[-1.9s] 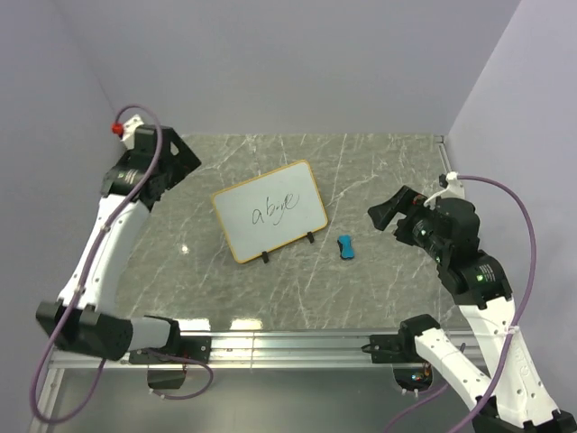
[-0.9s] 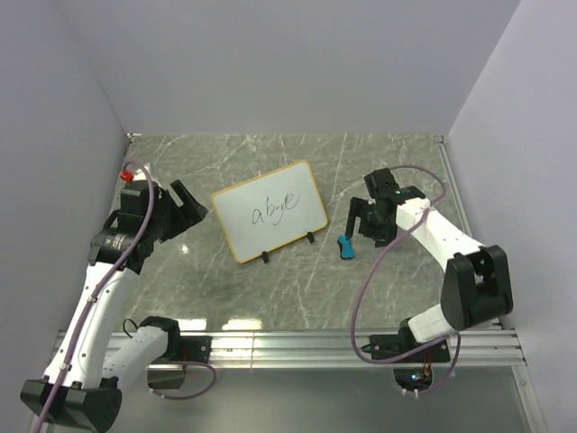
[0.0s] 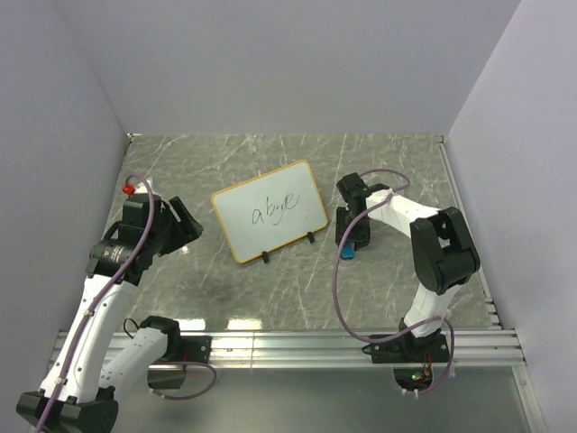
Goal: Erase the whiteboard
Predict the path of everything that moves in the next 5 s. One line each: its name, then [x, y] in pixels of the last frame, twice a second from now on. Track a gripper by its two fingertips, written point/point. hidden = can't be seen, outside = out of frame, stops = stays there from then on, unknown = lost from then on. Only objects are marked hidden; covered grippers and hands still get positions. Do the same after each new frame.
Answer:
blue bone-shaped eraser: [347, 247] [347, 248] [351, 242] [358, 241] [362, 240] [343, 228] [283, 214] [263, 214] [273, 234] [270, 227] [262, 206]
robot's left gripper: [179, 238]/[201, 227] [180, 241]/[201, 229] [194, 231]/[214, 222] [206, 216]/[220, 209] [224, 213]/[232, 210] [231, 217]/[234, 216] [238, 220]/[239, 219] stops
robot's right gripper: [340, 246]/[355, 248] [345, 247]/[351, 248] [347, 239]/[354, 240] [355, 239]/[362, 240] [361, 241]/[368, 242] [343, 227]/[350, 228] [281, 212]/[288, 212] [254, 206]/[260, 206] [273, 236]/[280, 236] [271, 230]/[277, 230] [257, 201]/[263, 202]

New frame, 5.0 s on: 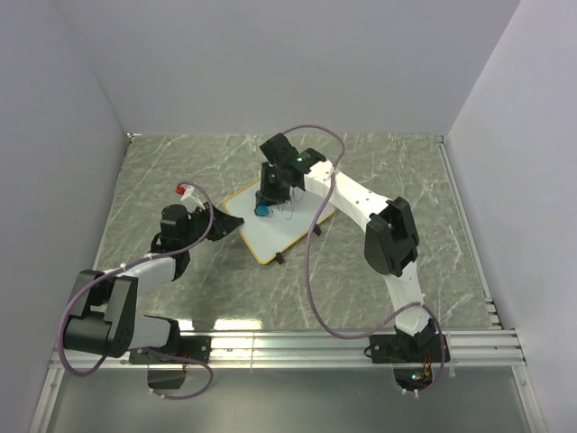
blue bone-shaped eraser: [261, 205] [285, 229] [280, 192] [290, 212] [279, 201] [288, 215] [292, 220] [288, 201] [298, 213] [290, 194] [292, 191]
robot's right gripper: [261, 203]/[267, 204] [289, 236]/[295, 236] [270, 180]/[276, 182] [291, 208]/[297, 210] [279, 203]/[285, 204] [277, 198]/[283, 200] [292, 223]/[298, 225] [279, 180]/[285, 183] [300, 217]/[306, 220] [288, 192]/[293, 195] [289, 187]/[294, 192]

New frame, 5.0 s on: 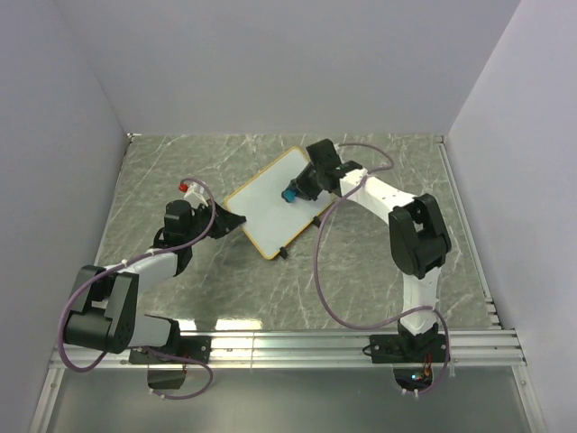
blue bone-shaped eraser: [292, 191] [303, 199] [296, 178] [289, 167] [292, 167] [314, 191] [321, 196] [342, 195] [365, 251] [358, 251] [357, 250]
robot's left gripper: [243, 220]/[244, 219] [243, 220]/[244, 219] [246, 220]/[247, 219] [248, 220]/[249, 220] [248, 221]/[249, 221] [249, 221]/[250, 221] [249, 221]/[250, 221] [249, 221]/[250, 221] [245, 224]/[248, 223] [234, 234]/[244, 231] [224, 235]/[236, 232]
robot's right gripper: [291, 189]/[295, 194] [301, 197]/[306, 201] [293, 174]/[297, 178] [287, 165]/[291, 170] [289, 163]/[293, 168] [315, 191]/[318, 196] [317, 197]/[321, 202] [339, 186]/[344, 190] [366, 252]/[372, 256] [360, 251]/[382, 266] [349, 237]/[371, 251]

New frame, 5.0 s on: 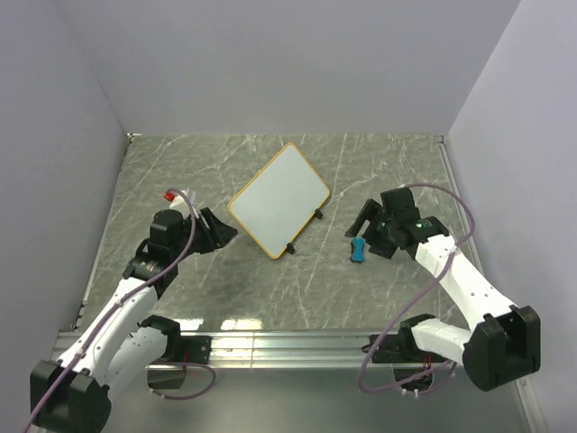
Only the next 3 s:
robot's left gripper: [223, 234]/[236, 230] [208, 217]/[233, 210] [185, 189]/[216, 179] [191, 196]/[219, 188] [195, 199]/[224, 195] [190, 200]/[221, 197] [174, 199]/[207, 193]
robot's right gripper: [347, 234]/[369, 248] [335, 201]/[359, 208] [355, 208]/[381, 209] [361, 215]/[389, 212] [355, 218]/[382, 215] [352, 217]/[379, 214] [349, 214]/[376, 211]

